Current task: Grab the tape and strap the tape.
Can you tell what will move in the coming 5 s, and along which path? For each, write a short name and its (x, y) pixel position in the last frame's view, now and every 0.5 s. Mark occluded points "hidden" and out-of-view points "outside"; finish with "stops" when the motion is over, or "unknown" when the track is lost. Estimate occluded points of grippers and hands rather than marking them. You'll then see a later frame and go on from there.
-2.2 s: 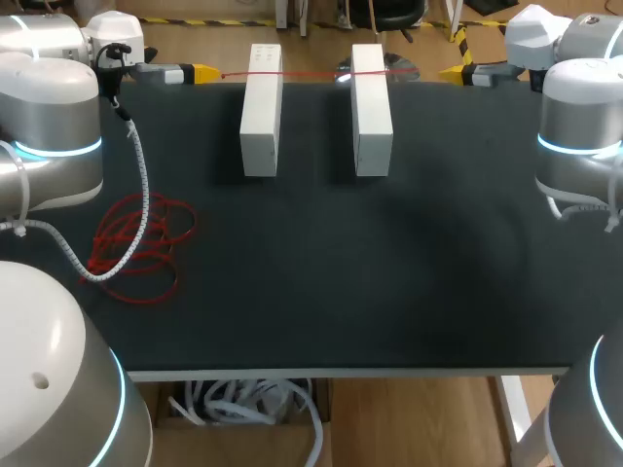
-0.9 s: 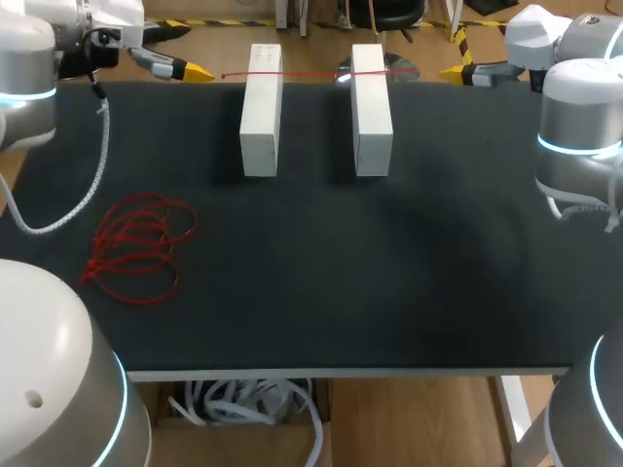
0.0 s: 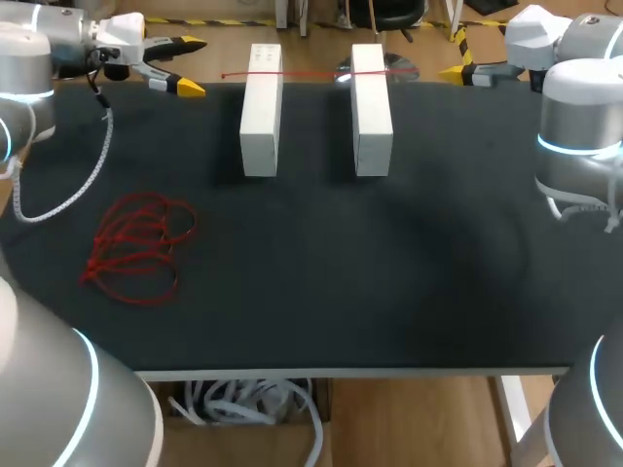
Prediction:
robot's left gripper: (206, 66) (211, 71) (218, 72) (220, 76) (220, 77) (220, 76) (220, 75) (222, 68) (227, 54) (227, 50) (228, 46)

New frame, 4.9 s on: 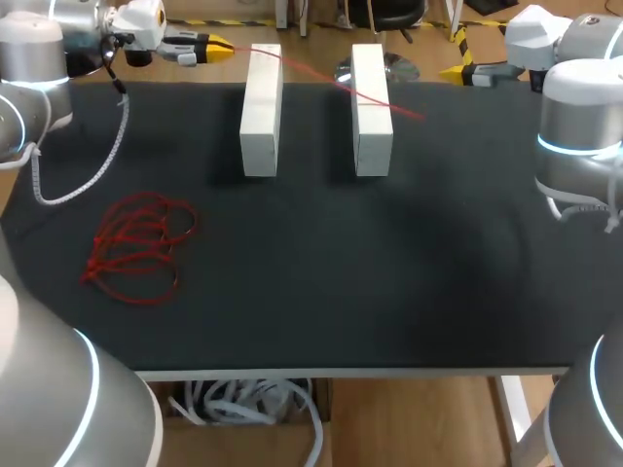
red zip tie: (328, 79) (333, 76) (337, 73) (338, 86) (340, 83) (344, 81) (347, 78) (350, 75) stops
robot's left gripper: (227, 48) (236, 42) (236, 42) (233, 50) (233, 51) (233, 52) (243, 59) stops
robot's right gripper: (472, 51) (472, 51) (472, 51) (472, 51) (472, 51) (472, 51) (472, 51) (472, 51) (472, 51) (484, 53) (486, 73)

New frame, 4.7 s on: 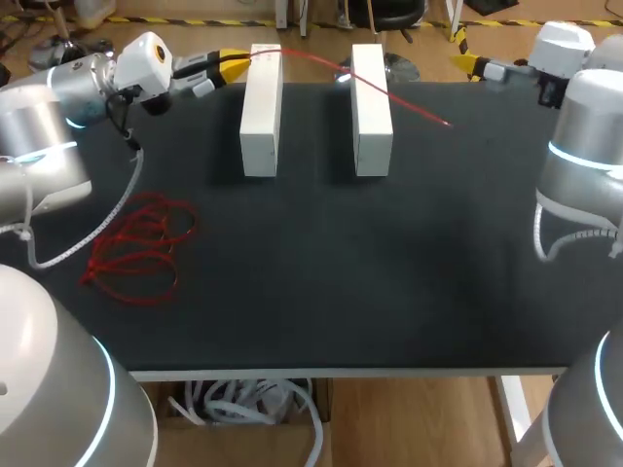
robot's right gripper: (486, 62) (484, 79) (479, 84) (483, 87) (490, 85) (478, 92) (451, 89) (431, 91) (420, 80) (420, 73) (423, 66)

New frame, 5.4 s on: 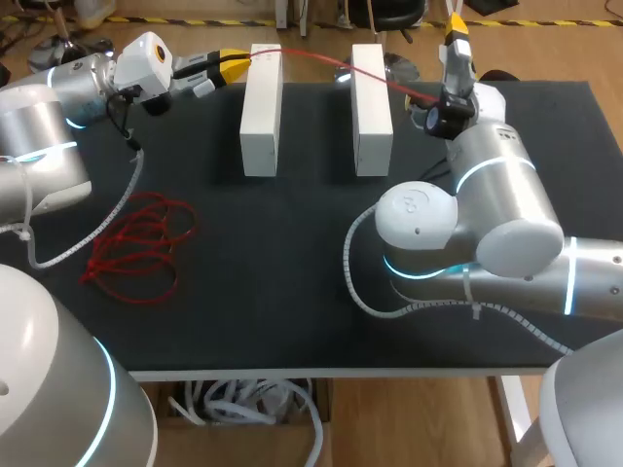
red zip tie: (354, 69) (356, 64) (358, 59) (360, 56) (360, 52) (360, 50) (361, 48) (363, 44) (365, 41) (367, 39) (364, 56)
robot's left gripper: (242, 59) (242, 59) (242, 59) (242, 59) (242, 59) (242, 59) (242, 59) (231, 53) (249, 37) (261, 27) (262, 21)

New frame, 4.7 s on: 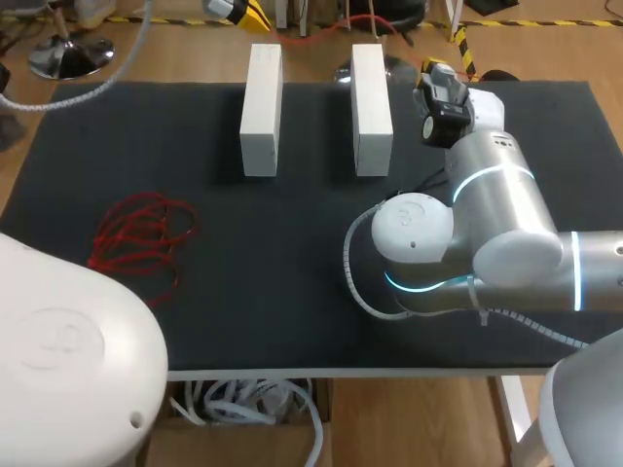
red zip tie: (368, 39) (361, 68) (361, 69) (361, 69) (361, 69) (355, 65) (349, 60) (341, 59) (333, 60) (326, 61) (328, 59)
robot's right gripper: (428, 66) (428, 66) (428, 66) (428, 66) (426, 65) (424, 39) (408, 25) (387, 34) (372, 25) stops

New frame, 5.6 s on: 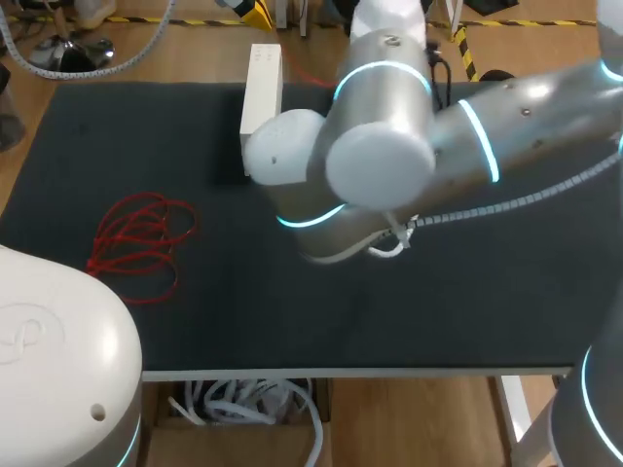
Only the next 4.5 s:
robot's right gripper: (384, 16) (370, 26) (363, 25) (364, 23) (363, 26) (346, 9) (358, 6) (356, 15) stops

